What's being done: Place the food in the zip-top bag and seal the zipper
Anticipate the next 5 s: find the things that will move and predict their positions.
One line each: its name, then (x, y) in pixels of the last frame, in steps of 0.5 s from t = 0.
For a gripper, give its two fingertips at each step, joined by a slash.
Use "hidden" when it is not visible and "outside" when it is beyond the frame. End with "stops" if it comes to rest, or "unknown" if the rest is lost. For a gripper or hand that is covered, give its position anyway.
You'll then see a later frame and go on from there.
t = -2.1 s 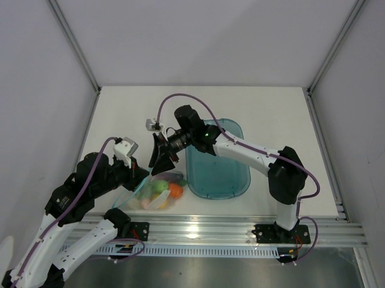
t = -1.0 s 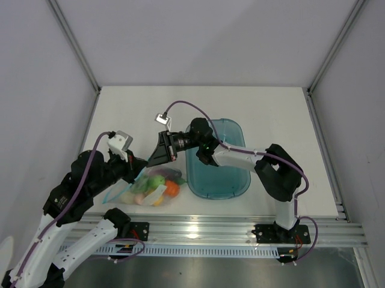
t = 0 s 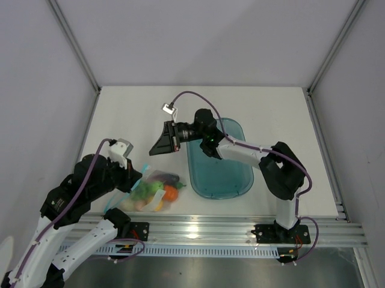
robot's right gripper: (149, 154)/(149, 154) (148, 168)/(147, 165) (147, 173)/(146, 172) (145, 174)/(145, 174) (142, 170)/(142, 170) (154, 146)/(154, 146) (153, 164)/(151, 161) (146, 174)/(145, 173) (142, 174)/(142, 174) stops

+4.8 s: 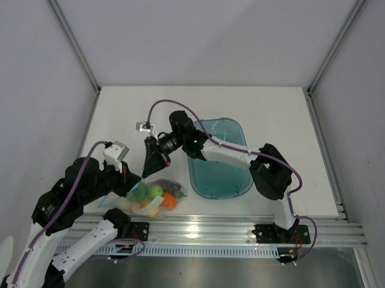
clear zip-top bag with toy food: (148, 197) (143, 192) (142, 191) (146, 195) (150, 198) (152, 199) (153, 202) stops
robot's left gripper: (141, 177)/(141, 177) (138, 173)/(138, 173) (140, 179)/(140, 179) (142, 180)/(142, 180) (145, 182)/(145, 182) (147, 184)/(147, 184) stops
robot's right gripper: (142, 178)/(142, 178) (139, 171)/(139, 171) (147, 146)/(147, 146) (150, 158)/(150, 153) (151, 179)/(150, 177) (150, 182)/(148, 175) (150, 180)/(148, 172) (153, 184)/(151, 180) (152, 184)/(151, 181) stops

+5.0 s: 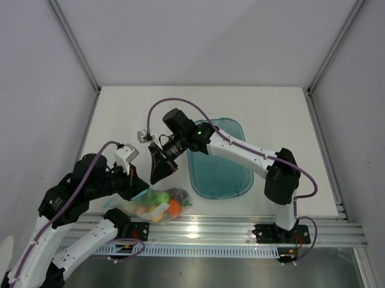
clear zip-top bag with toy food: (153, 203) (152, 205) (152, 197) (146, 195) (146, 191) (152, 184) (158, 179) (158, 179) (158, 165) (153, 157) (152, 150)
robot's left gripper: (149, 184)/(149, 184) (148, 184)/(148, 184) (148, 176)/(148, 176) (144, 174)/(144, 174) (139, 174)/(139, 174) (136, 174)/(136, 174) (133, 175)/(133, 175) (130, 177)/(130, 177) (121, 175)/(143, 180) (118, 173)/(139, 179) (125, 174)/(145, 180)
robot's right gripper: (151, 184)/(151, 184) (151, 185)/(151, 185) (153, 175)/(153, 175) (155, 170)/(155, 170) (161, 162)/(161, 162) (171, 151)/(171, 151) (176, 144)/(176, 144) (176, 145)/(176, 145) (171, 139)/(171, 139) (156, 131)/(156, 131) (157, 124)/(159, 123)

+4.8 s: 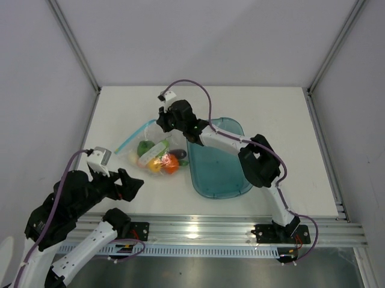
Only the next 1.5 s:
robot's left gripper: (123, 174)/(143, 179) (130, 176)/(148, 182) (142, 176)/(159, 181) unknown
robot's right gripper: (157, 123)/(157, 123) (151, 122)/(168, 114) (191, 126)/(212, 122) unknown

